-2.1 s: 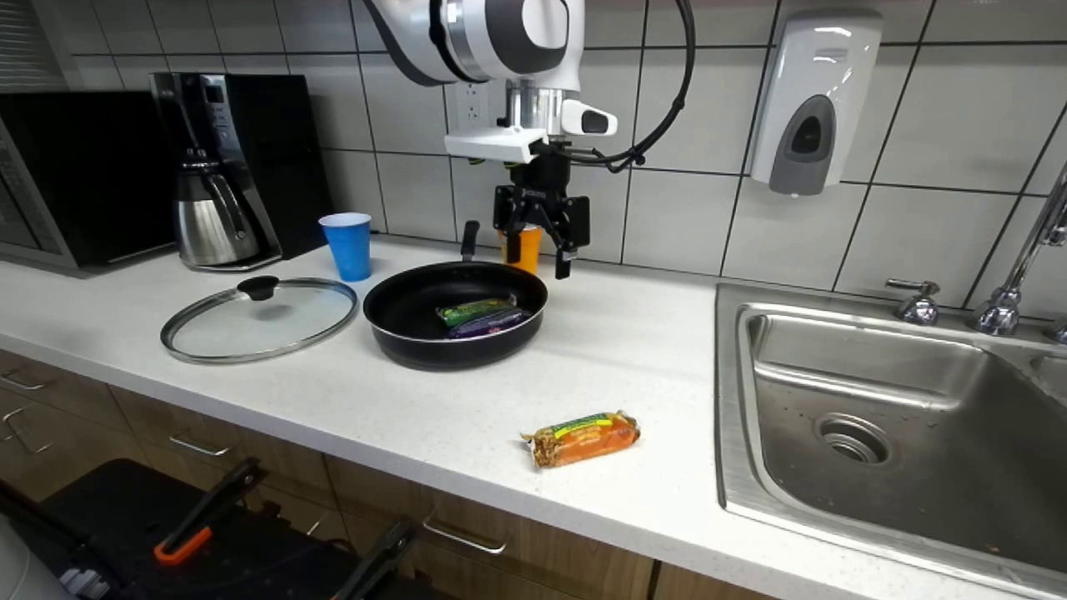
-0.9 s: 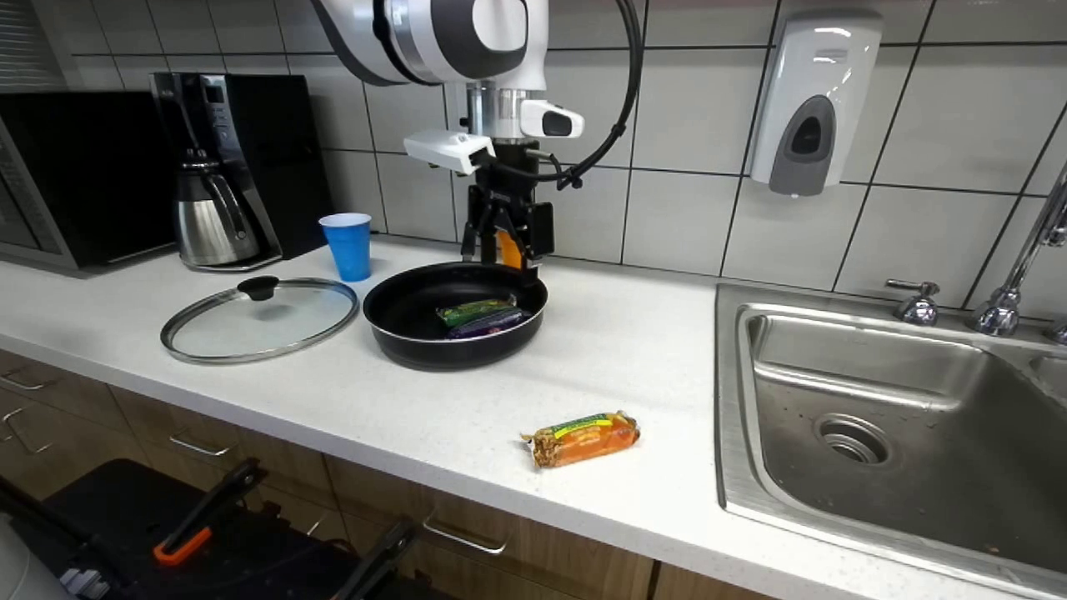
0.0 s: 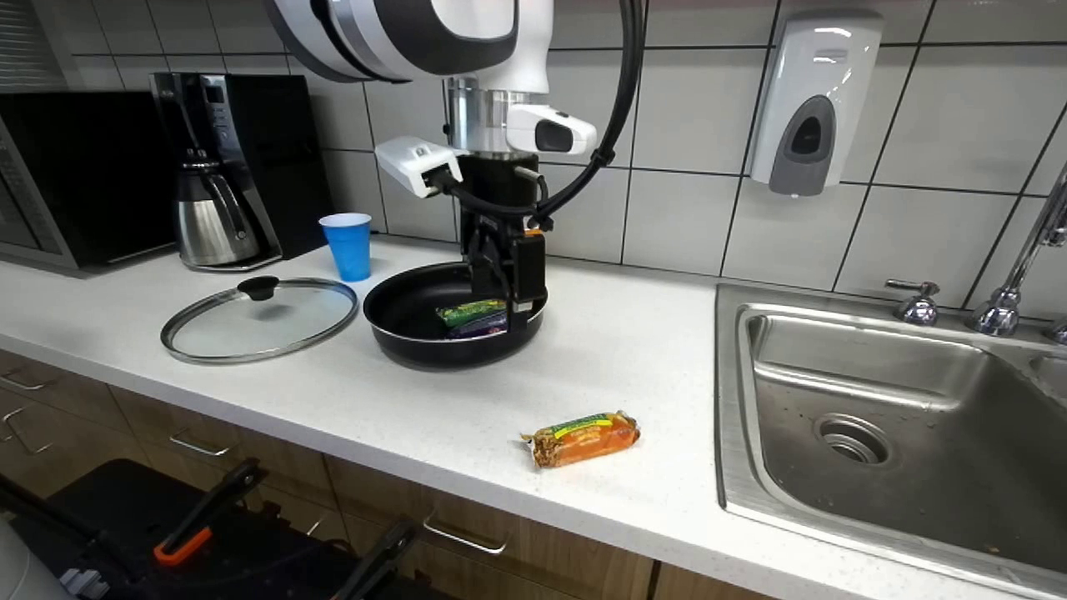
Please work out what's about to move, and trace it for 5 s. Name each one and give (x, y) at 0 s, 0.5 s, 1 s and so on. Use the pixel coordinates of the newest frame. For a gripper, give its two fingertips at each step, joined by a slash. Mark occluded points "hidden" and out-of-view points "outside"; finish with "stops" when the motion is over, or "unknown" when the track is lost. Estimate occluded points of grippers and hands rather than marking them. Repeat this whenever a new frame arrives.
orange snack bar: (582, 438) (582, 438) (582, 438) (582, 438) (582, 438) (582, 437) (583, 424) (567, 353) (552, 282) (491, 249) (448, 263)
gripper: (519, 330)/(482, 299) (578, 384)/(529, 348) (616, 425)/(565, 383) (613, 455)/(571, 404) (608, 461)/(573, 407) (600, 452)/(579, 418) (600, 435)/(585, 412) (599, 362)/(582, 344) (566, 284)/(548, 272) (503, 250)/(484, 240) (463, 263)/(443, 254)

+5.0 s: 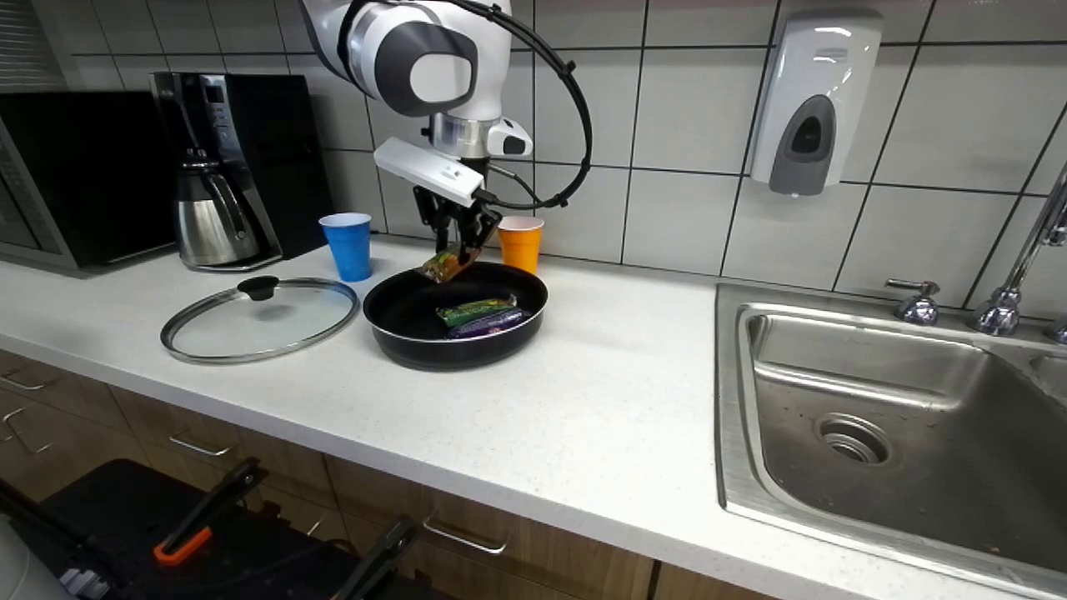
orange snack bar: (448, 263) (433, 281) (425, 292) (417, 308) stops
gripper: (463, 263)/(443, 254) (448, 282)/(427, 274) (448, 287)/(419, 277) (464, 271)/(414, 254) (467, 265)/(410, 254) (472, 269)/(413, 259) (473, 269)/(415, 257) (472, 270)/(414, 258) (445, 242)/(386, 236) (418, 231)/(363, 229) (404, 226)/(352, 227)

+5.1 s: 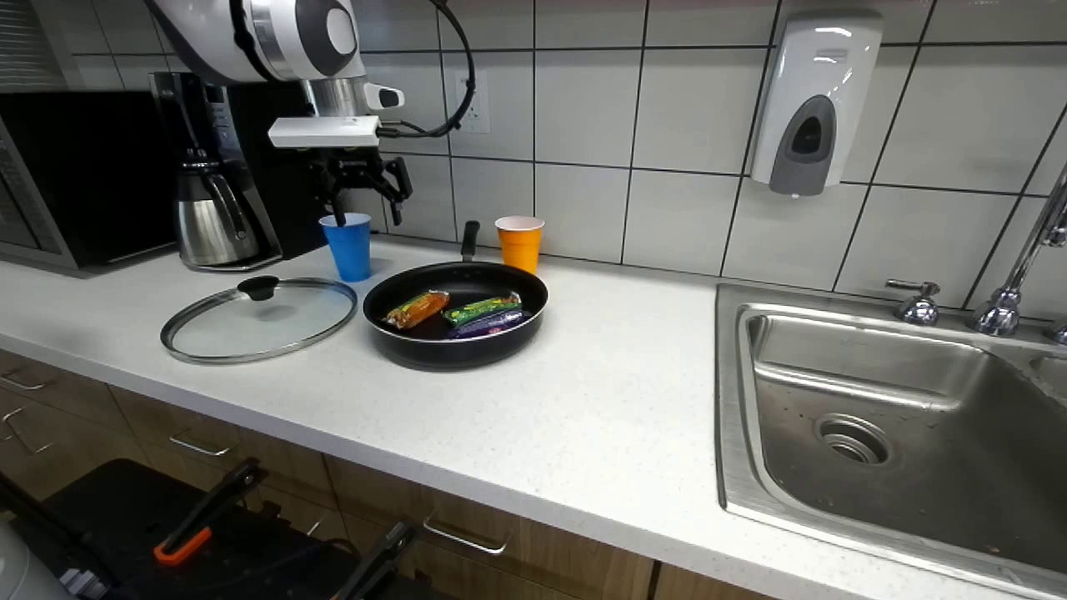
gripper: (397, 223)/(345, 226) (368, 207)/(315, 214) (344, 213)/(289, 220) (319, 243)/(262, 247) (304, 256)/(243, 260) (290, 264)/(227, 269) (293, 283)/(231, 289) (294, 278)/(234, 285) (292, 276)/(232, 283) (292, 276)/(231, 283) (300, 277)/(240, 284)

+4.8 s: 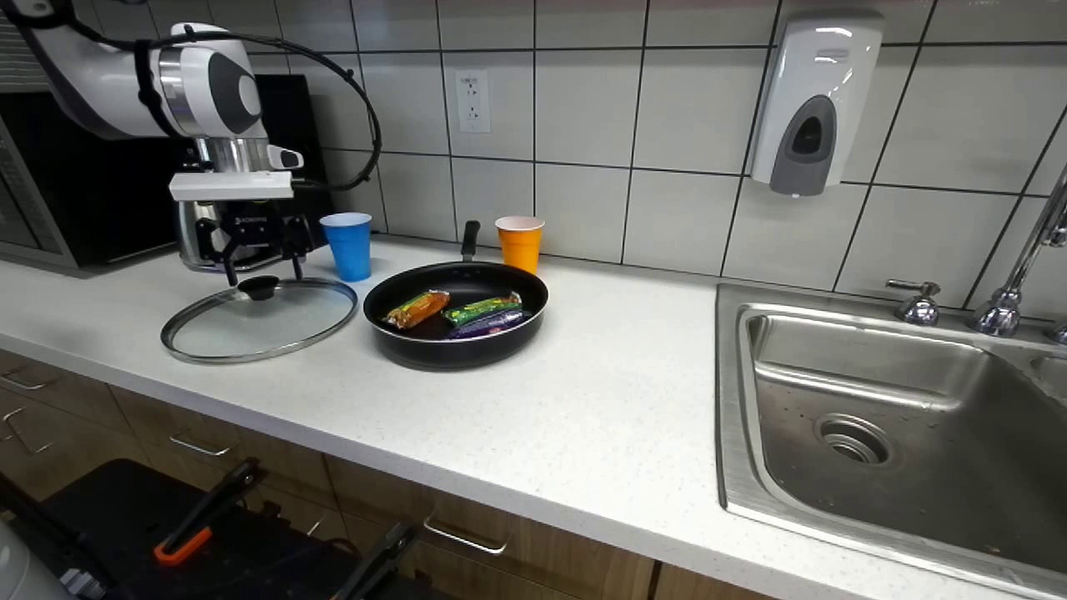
glass lid with black knob: (260, 318) (260, 318) (260, 318) (260, 318) (260, 318) (260, 318) (259, 318) (256, 315) (250, 295) (249, 285) (271, 293)
gripper: (298, 277)/(238, 284) (300, 277)/(240, 283) (294, 277)/(234, 284) (288, 278)/(227, 286) (288, 282)/(226, 289) (286, 286)/(227, 293) (281, 291)/(239, 296) (278, 288)/(236, 293) (273, 261)/(229, 267) (269, 250)/(224, 257) (288, 260)/(243, 267)

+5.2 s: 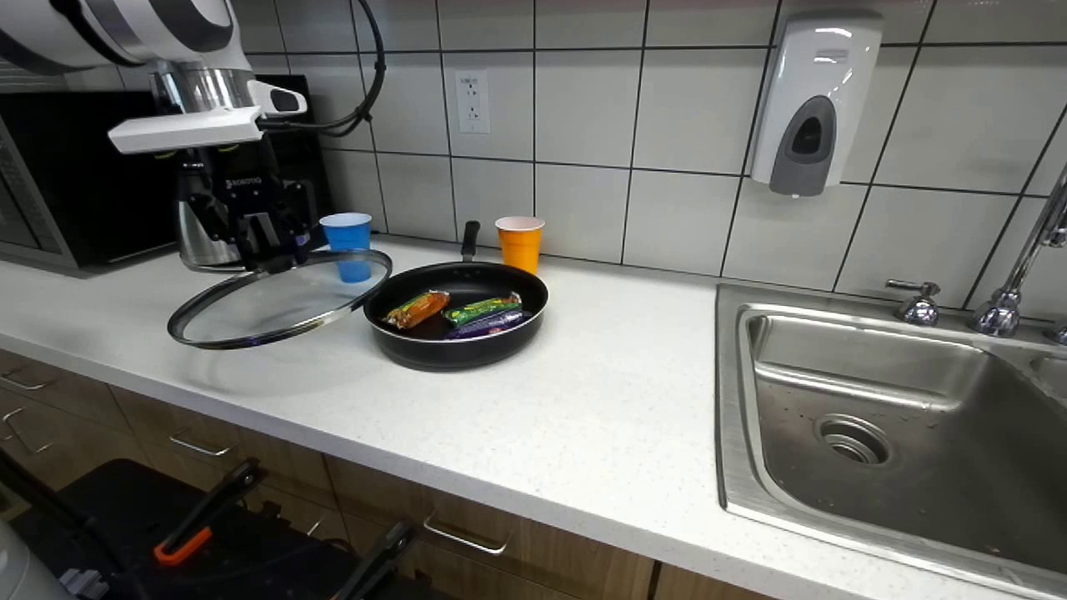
glass lid with black knob: (280, 297) (324, 298) (375, 296) (418, 290) (440, 284) (444, 282) (441, 284) (445, 290) (451, 294) stops
gripper: (303, 261)/(257, 268) (344, 261)/(300, 266) (394, 261)/(351, 264) (441, 256)/(398, 258) (458, 252)/(417, 253) (464, 252)/(425, 253) (459, 258)/(420, 257) (462, 260)/(423, 260) (472, 268)/(433, 267) stops

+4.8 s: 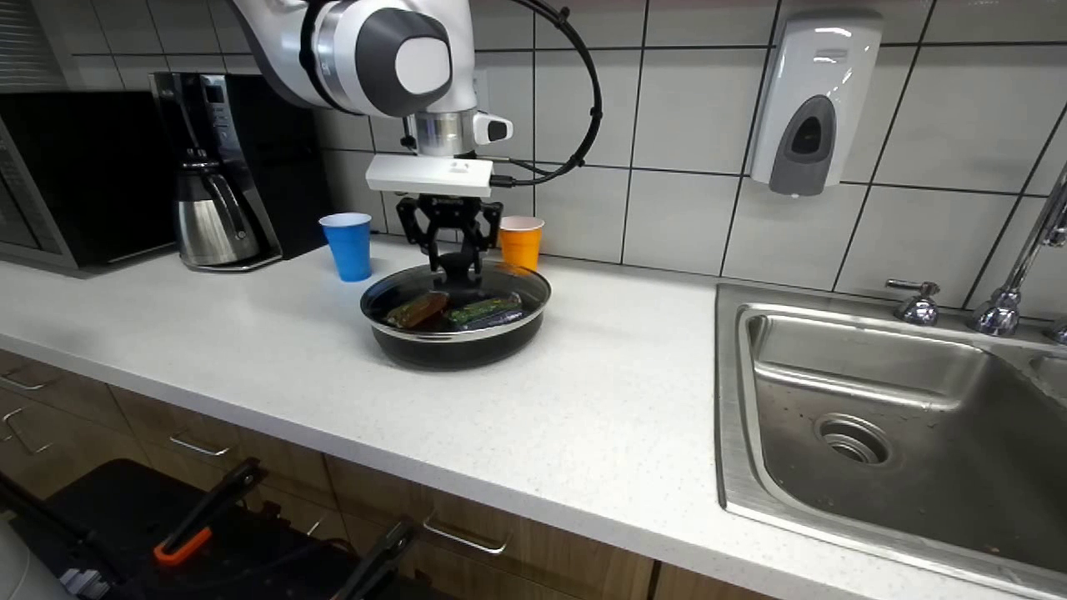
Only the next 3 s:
gripper: (477, 271)/(438, 270) (479, 267)/(440, 267) (474, 269)/(436, 268) (476, 259)/(426, 259) (459, 234)/(401, 240) (442, 234)/(379, 241) (408, 260)/(339, 263)

